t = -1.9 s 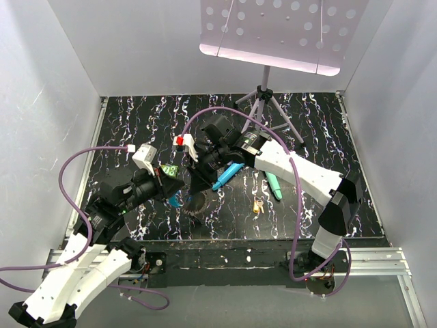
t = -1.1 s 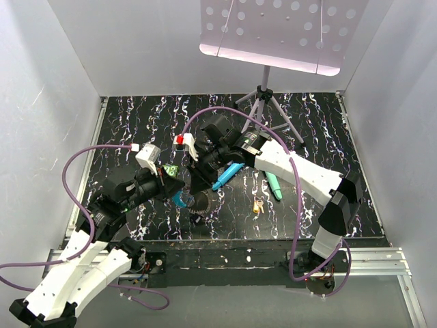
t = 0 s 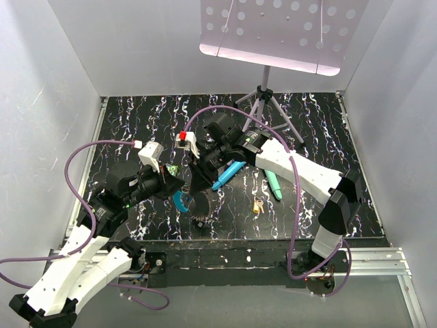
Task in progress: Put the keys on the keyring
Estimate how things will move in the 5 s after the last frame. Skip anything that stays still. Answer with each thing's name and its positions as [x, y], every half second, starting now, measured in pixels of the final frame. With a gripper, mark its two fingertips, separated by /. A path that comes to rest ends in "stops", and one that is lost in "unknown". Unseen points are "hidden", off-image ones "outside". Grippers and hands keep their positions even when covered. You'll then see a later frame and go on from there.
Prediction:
large keyring with blue handle and keys: [193, 205] [191, 205] [189, 206] [187, 205] [191, 181] [195, 177] [198, 181] stops
robot's left gripper: [184, 182]/[184, 182] [183, 179]/[184, 180] [182, 180]/[183, 180] [181, 177]/[182, 177] [185, 166]/[185, 167] [192, 161]/[192, 162] stops
robot's right gripper: [190, 193]/[190, 190] [188, 192]/[189, 189] [187, 192]/[188, 189] [186, 190]/[187, 187] [195, 176]/[194, 166] [210, 158]/[206, 148] [202, 152]/[201, 149] [199, 165]/[197, 161] [198, 168]/[196, 165] stops

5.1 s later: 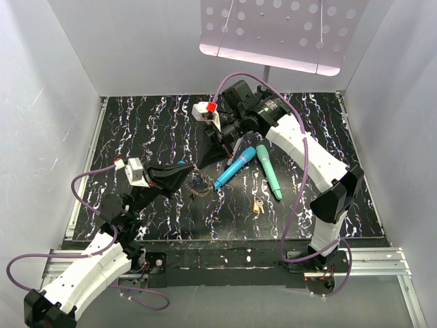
large keyring with blue handle and keys: [197, 181] [197, 182] [199, 191] [207, 201] [207, 206] [208, 207] [205, 214] [197, 230] stops
robot's left gripper: [193, 164]/[193, 165] [192, 165]/[193, 165] [190, 171]/[193, 176] [180, 180]/[187, 187] [196, 182]/[199, 186] [203, 189]/[205, 193] [205, 194]/[206, 197] [196, 190]/[199, 194] [191, 197]/[203, 198] [181, 204]/[195, 199] [186, 209]/[192, 206]
robot's right gripper: [197, 168]/[197, 168] [196, 169]/[196, 169] [197, 178]/[197, 178] [204, 190]/[204, 190] [206, 195]/[206, 195] [207, 196]/[207, 196] [207, 196]/[207, 196] [211, 203]/[211, 203] [221, 216]/[218, 209] [216, 217]/[216, 213] [213, 210]/[215, 207]

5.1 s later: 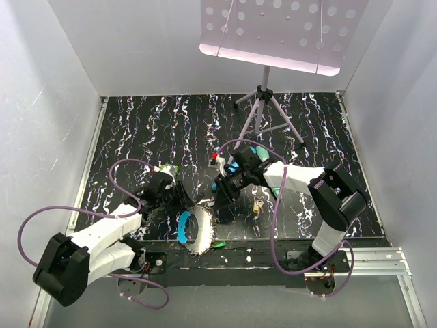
large keyring with blue handle and keys: [197, 230] [197, 230] [197, 230] [197, 230] [199, 222] [202, 202] [208, 202] [212, 206] [211, 204] [210, 202] [208, 202]
robot's left gripper: [186, 206]/[193, 204] [191, 202]/[195, 201] [191, 206]/[194, 204] [192, 207]/[196, 206] [196, 201]/[197, 200] [204, 182]/[204, 183] [199, 174]/[199, 175] [207, 210]/[208, 211] [205, 202]/[205, 203] [203, 192]/[204, 193] [202, 191]/[203, 192]
robot's right gripper: [214, 209]/[215, 207] [214, 206]/[216, 203] [215, 204]/[217, 202] [215, 203]/[216, 201] [216, 202]/[217, 200] [220, 175]/[219, 170] [224, 182]/[222, 177] [226, 187]/[224, 183] [231, 197]/[225, 188] [214, 191]/[208, 183] [211, 191]/[206, 184]

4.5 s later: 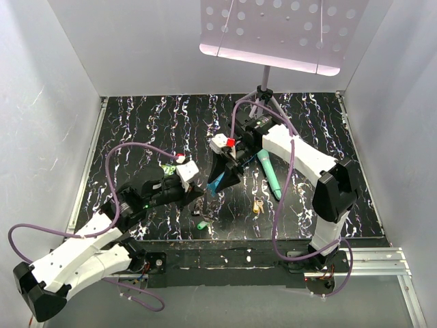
robot's left gripper: [203, 192]/[204, 193] [202, 191]/[203, 192] [202, 191]/[203, 192] [202, 192]/[203, 193] [203, 192]/[203, 193] [190, 186]/[200, 198] [201, 183]/[208, 195] [211, 186]/[214, 192] [214, 190]/[215, 193] [210, 193]/[210, 194] [203, 197]/[203, 198]
robot's right gripper: [214, 191]/[208, 183] [211, 191]/[206, 184] [208, 193]/[204, 189] [206, 193]/[205, 191] [206, 192]/[206, 192] [213, 186]/[213, 186] [216, 191]/[216, 191] [216, 191]/[216, 191] [216, 192]/[216, 192] [216, 194]/[212, 186] [217, 185]/[209, 175]

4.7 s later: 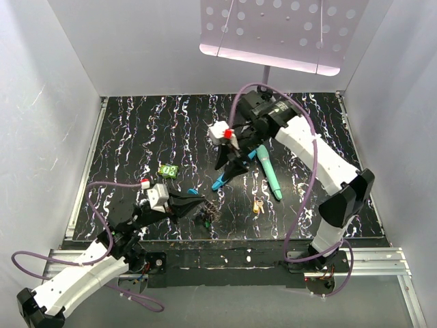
robot's left gripper: [204, 196]/[205, 198] [203, 195]/[203, 196] [202, 191]/[203, 192] [200, 191]/[201, 192] [201, 190]/[201, 191] [200, 191]/[201, 192] [198, 188]/[199, 189] [201, 190]/[202, 191] stops
robot's right gripper: [221, 181]/[214, 171] [211, 189]/[205, 182] [210, 196]/[205, 191] [212, 198]/[207, 193] [209, 196]/[204, 190] [208, 196]/[203, 190] [207, 193]/[202, 187] [206, 192]/[200, 185] [203, 191]/[200, 187] [202, 191]/[201, 190] [201, 192]/[201, 192]

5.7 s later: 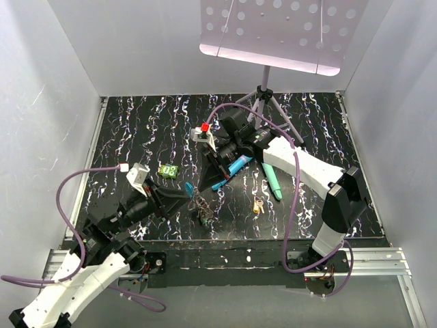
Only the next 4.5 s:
robot's left gripper: [185, 192]/[190, 196] [194, 186]/[197, 190] [190, 188]/[193, 191] [192, 188]/[195, 190] [182, 186]/[187, 188] [191, 188]/[194, 189] [193, 186]/[195, 187] [193, 189]/[193, 189] [191, 188]/[192, 189] [189, 189]/[190, 190]
robot's right gripper: [198, 189]/[198, 189] [197, 187]/[197, 187] [197, 187]/[197, 187] [197, 186]/[197, 186] [197, 187]/[197, 187] [197, 187]/[197, 187] [196, 186]/[196, 186] [197, 188]/[196, 187] [208, 187]/[202, 178] [205, 188]/[200, 181]

